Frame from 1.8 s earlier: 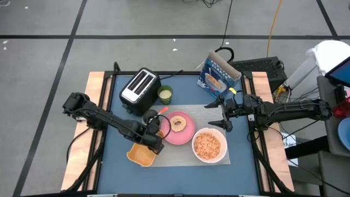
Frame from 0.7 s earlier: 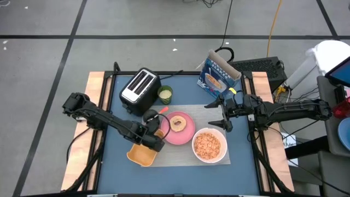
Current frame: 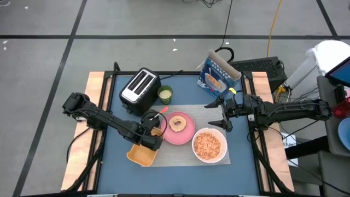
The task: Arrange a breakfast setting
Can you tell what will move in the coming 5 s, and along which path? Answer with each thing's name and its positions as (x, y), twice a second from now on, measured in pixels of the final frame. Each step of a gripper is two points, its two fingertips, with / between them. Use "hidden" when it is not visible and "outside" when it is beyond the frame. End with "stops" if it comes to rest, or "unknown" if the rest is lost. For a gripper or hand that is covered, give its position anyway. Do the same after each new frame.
dark red apple: hidden hidden hidden hidden (154, 135) (173, 122) (178, 119) (181, 118) (184, 118) (187, 118) (187, 119)
robot's left gripper: (145, 134)/(156, 139) (147, 135)/(158, 140) (147, 141)/(157, 145) (147, 141)/(155, 145) (150, 135)/(157, 137) (170, 125)/(175, 124) (175, 122)/(180, 117) (175, 116)/(180, 111) (178, 117)/(182, 111) (185, 122)/(189, 116) (185, 126)/(190, 120)
robot's right gripper: (208, 122)/(205, 107) (208, 122)/(205, 107) (208, 122)/(205, 107) (208, 122)/(205, 108) (208, 125)/(204, 108) (200, 131)/(198, 113) (189, 134)/(189, 118) (185, 133)/(185, 121) (185, 129)/(185, 121) stops

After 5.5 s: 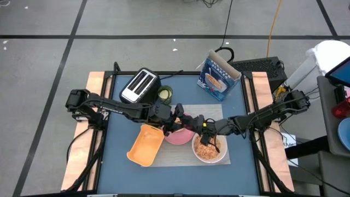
dark red apple: (187, 120) (187, 120) (187, 120) (187, 120) (187, 120) (187, 119) (187, 119) (188, 118) (189, 117) (191, 115) (193, 111)
robot's left gripper: (186, 126)/(190, 120) (186, 126)/(191, 120) (186, 126)/(191, 120) (186, 126)/(191, 120) (186, 123)/(191, 117) (185, 122)/(191, 117) (185, 121)/(190, 117) (184, 121)/(190, 116) (185, 117)/(191, 113) (186, 116)/(191, 112) (183, 112)/(189, 110)
robot's right gripper: (187, 127)/(184, 122) (186, 126)/(184, 122) (186, 126)/(184, 122) (186, 126)/(184, 122) (186, 126)/(184, 122) (186, 126)/(184, 122) (187, 126)/(184, 123) (186, 126)/(184, 123) (187, 124)/(185, 121) (188, 120)/(187, 115) (189, 116)/(189, 110)

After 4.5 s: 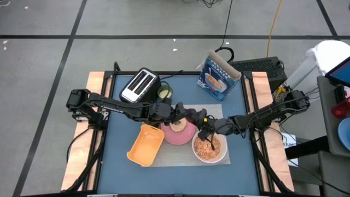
dark red apple: (191, 115) (193, 111) (194, 104) (196, 102) (196, 106) (199, 108) (201, 110) stops
robot's left gripper: (186, 116)/(191, 112) (183, 112)/(189, 110) (173, 101)/(179, 103) (172, 100)/(178, 106) stops
robot's right gripper: (188, 120)/(187, 115) (189, 116)/(189, 110) (189, 107)/(191, 99) (190, 106)/(193, 98) (190, 111)/(192, 101) (193, 111)/(194, 102) (196, 113)/(198, 104) stops

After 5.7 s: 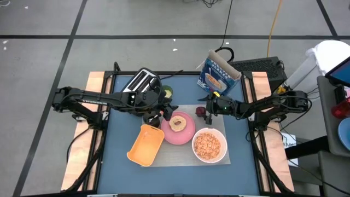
robot's left gripper: (172, 100)/(178, 106) (172, 100)/(178, 106) (173, 99)/(179, 106) (175, 98)/(180, 105) (176, 98)/(181, 104) (177, 94)/(182, 102) (163, 106)/(166, 115) (160, 106)/(164, 116) (161, 107)/(164, 116) (162, 111)/(162, 112) (162, 111)/(162, 111)
robot's right gripper: (195, 113)/(197, 101) (196, 110)/(198, 97) (200, 107)/(202, 95) stops

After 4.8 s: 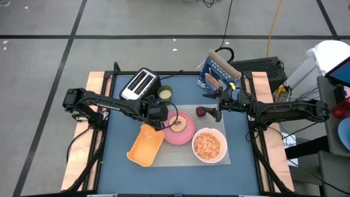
spoon with red handle: hidden hidden hidden (170, 87) (174, 81) (183, 86) (188, 90) (190, 91) stops
robot's left gripper: (162, 111)/(162, 111) (162, 110)/(162, 110) (160, 105)/(160, 106) (171, 90)/(171, 90) (172, 73)/(172, 73) (184, 82)/(184, 82) (189, 87)/(189, 88) (190, 89)/(191, 90) (194, 92)/(194, 92) stops
robot's right gripper: (201, 107)/(202, 95) (201, 107)/(202, 95) (201, 107)/(202, 95) (201, 105)/(202, 96) (202, 103)/(200, 95) (196, 98)/(192, 96) (196, 92)/(191, 92) (197, 89)/(192, 89) (196, 89)/(192, 89) (197, 86)/(193, 87) (198, 85)/(193, 87)

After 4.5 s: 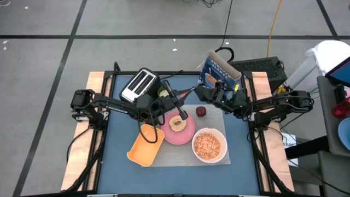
spoon with red handle: (192, 91) (192, 91) (195, 91) (196, 91) (196, 91) (196, 92) (203, 95) (225, 97) (232, 122) (232, 134) (230, 134)
robot's left gripper: (192, 89)/(193, 90) (194, 91)/(194, 92) (197, 93)/(197, 93) (197, 93)/(197, 93) (196, 93)/(197, 93) (196, 92)/(198, 98) (189, 92)/(193, 98) (188, 95)/(192, 100) stops
robot's right gripper: (197, 86)/(193, 87) (198, 85)/(193, 87) (196, 86)/(194, 87) (196, 85)/(196, 85) (196, 85)/(196, 85) (196, 86)/(196, 86) (202, 87)/(202, 86) (216, 100)/(216, 100) (226, 127)/(226, 127) (229, 131)/(229, 131) (226, 129)/(226, 129)

